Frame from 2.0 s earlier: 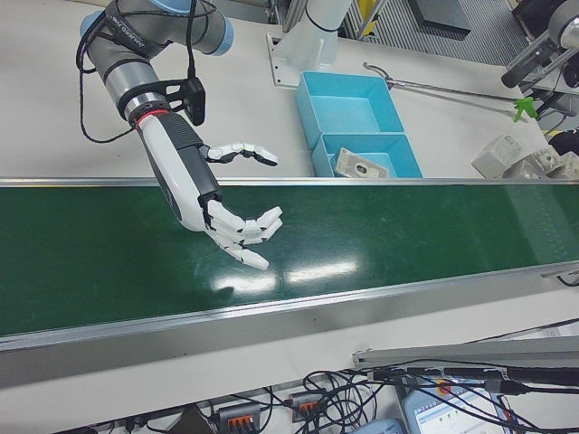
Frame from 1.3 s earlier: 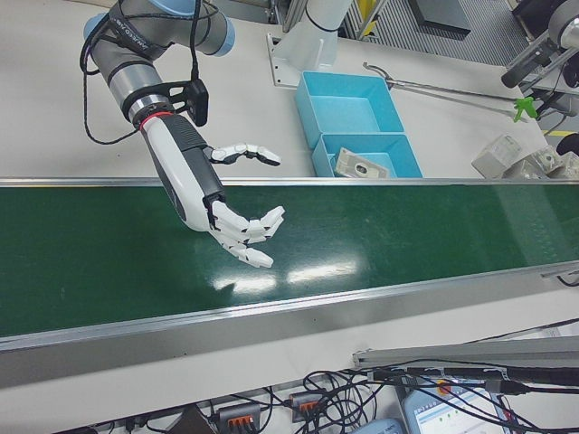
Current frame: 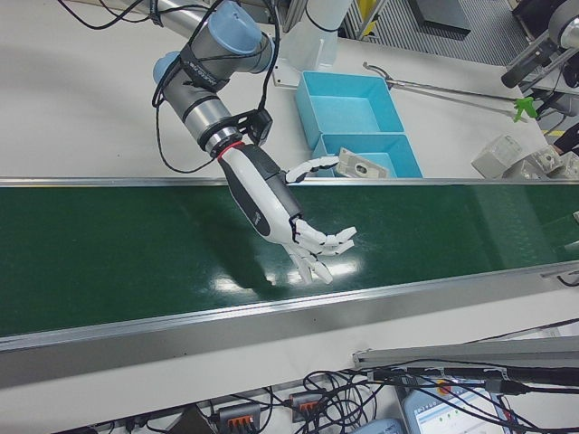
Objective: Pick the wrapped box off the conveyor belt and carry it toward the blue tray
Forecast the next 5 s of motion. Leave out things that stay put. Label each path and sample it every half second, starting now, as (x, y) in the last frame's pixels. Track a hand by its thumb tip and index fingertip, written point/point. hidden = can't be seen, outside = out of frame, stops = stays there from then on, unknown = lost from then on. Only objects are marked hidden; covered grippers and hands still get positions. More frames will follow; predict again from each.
white wrapped box: (577, 217) (577, 218) (577, 218) (577, 219) (577, 218) (575, 217) (573, 216) (567, 216) (561, 215) (555, 215) (548, 216)
white five-fingered robot hand: (338, 160)/(355, 230) (341, 162)/(357, 228) (344, 163)/(359, 226) (344, 169)/(358, 227) (340, 182)/(354, 232) (342, 176)/(357, 227) (344, 170)/(361, 222) (348, 164)/(365, 215) (352, 158)/(370, 208) (354, 159)/(372, 208) (355, 169)/(370, 219)

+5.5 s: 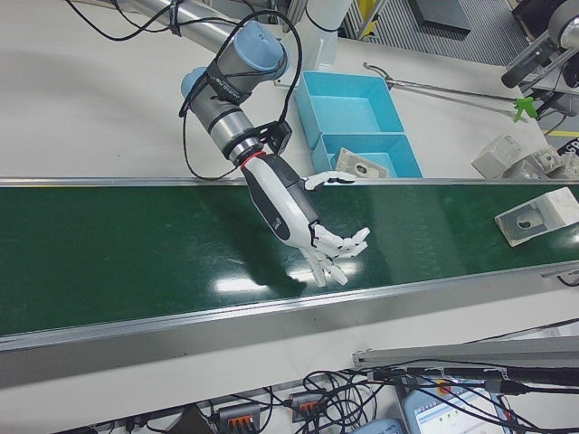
white wrapped box: (541, 216) (532, 217) (523, 217) (515, 217) (506, 218) (497, 218) (488, 218) (478, 218) (468, 219) (457, 219) (447, 220)
white five-fingered robot hand: (356, 179)/(368, 230) (358, 181)/(370, 238) (362, 184)/(375, 242) (370, 188)/(384, 239) (378, 193)/(393, 237) (380, 194)/(395, 237) (379, 193)/(394, 239) (378, 197)/(393, 238) (377, 200)/(393, 238) (378, 191)/(393, 241) (380, 186)/(394, 243)

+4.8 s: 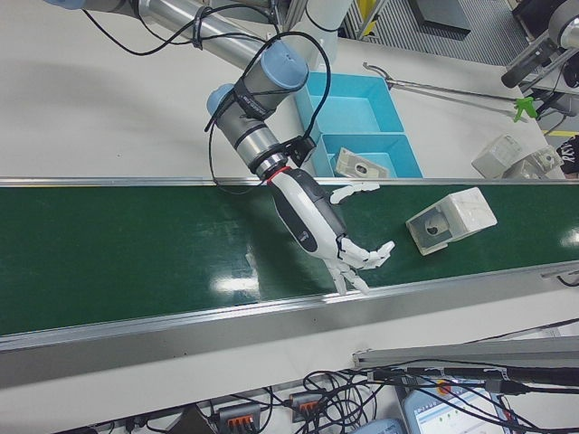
white wrapped box: (451, 220) (440, 220) (429, 220) (418, 221) (406, 221) (396, 220) (389, 220) (394, 207) (404, 190) (417, 144) (421, 111)
white five-fingered robot hand: (379, 186)/(394, 243) (380, 187)/(395, 242) (381, 187)/(396, 240) (382, 188)/(397, 241) (382, 190)/(398, 244) (383, 191)/(400, 246) (387, 192)/(406, 245) (387, 182)/(408, 228) (385, 166)/(408, 203) (395, 122)/(422, 155) (405, 84)/(434, 118)

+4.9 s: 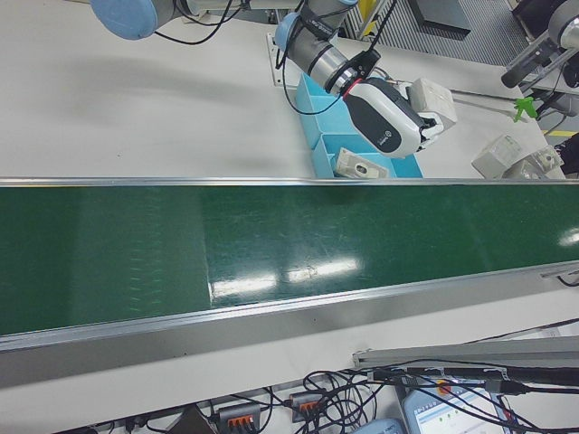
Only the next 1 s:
white wrapped box: (428, 106) (395, 128) (363, 151)
white five-fingered robot hand: (404, 85)/(435, 116) (407, 81)/(432, 124) (410, 77)/(429, 132)

